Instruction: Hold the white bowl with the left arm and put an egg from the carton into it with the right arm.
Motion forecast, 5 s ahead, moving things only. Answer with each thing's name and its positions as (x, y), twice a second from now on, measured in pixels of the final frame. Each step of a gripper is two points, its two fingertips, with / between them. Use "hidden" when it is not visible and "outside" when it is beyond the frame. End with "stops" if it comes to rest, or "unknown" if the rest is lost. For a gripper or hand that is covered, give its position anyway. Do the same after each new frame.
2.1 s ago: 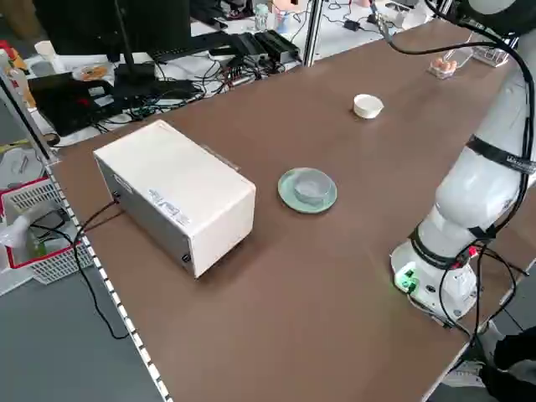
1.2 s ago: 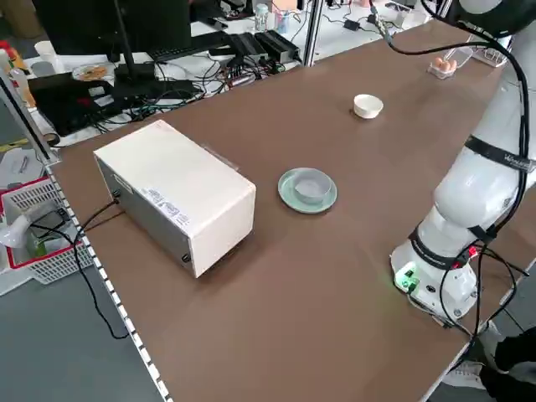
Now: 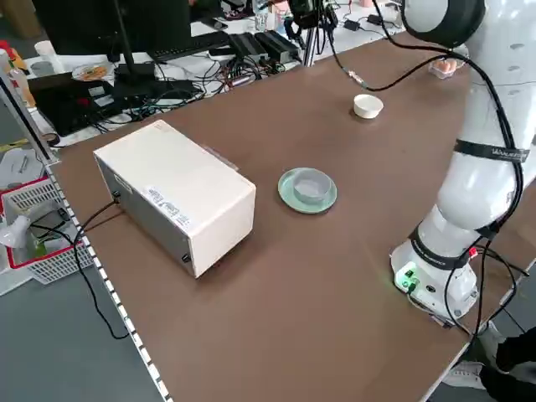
left gripper: (300, 47)/(330, 42) (303, 70)/(326, 69) (310, 86)/(329, 86) (321, 98)/(338, 96) (332, 110)/(347, 105) (340, 112)/(353, 106) (347, 112)/(358, 105) (350, 112)/(361, 105) (354, 111)/(363, 105) stops

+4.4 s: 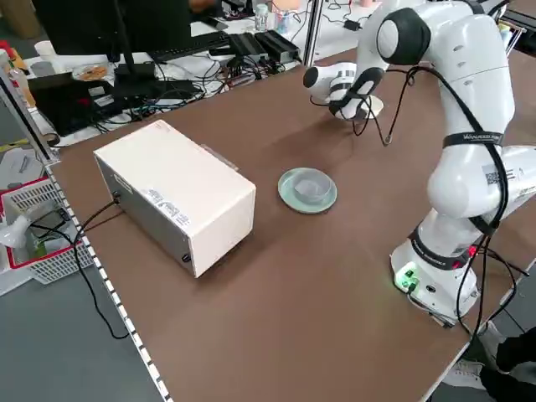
left gripper: (355, 111)/(363, 106) (355, 111)/(363, 106) (356, 111)/(363, 106) (356, 111)/(363, 106) (356, 111)/(363, 106) (356, 111)/(363, 106) (356, 111)/(363, 106) (356, 111)/(363, 106) (356, 111)/(363, 106) (345, 108)/(354, 104) (333, 104)/(345, 102)

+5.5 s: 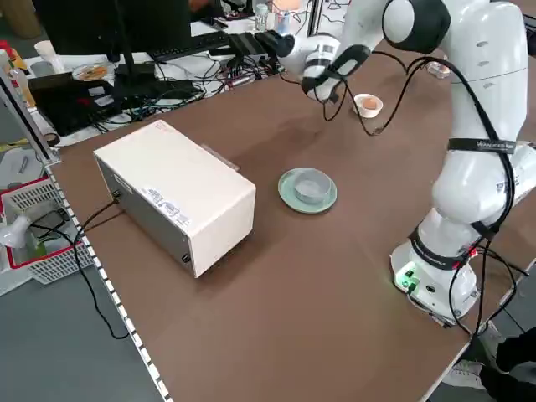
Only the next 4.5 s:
left gripper: (322, 100)/(336, 100) (308, 73)/(333, 78) (298, 49)/(331, 58) (299, 45)/(336, 49) (300, 40)/(340, 40) (302, 36)/(344, 33) (305, 33)/(345, 33) (308, 29)/(345, 33) outside outside

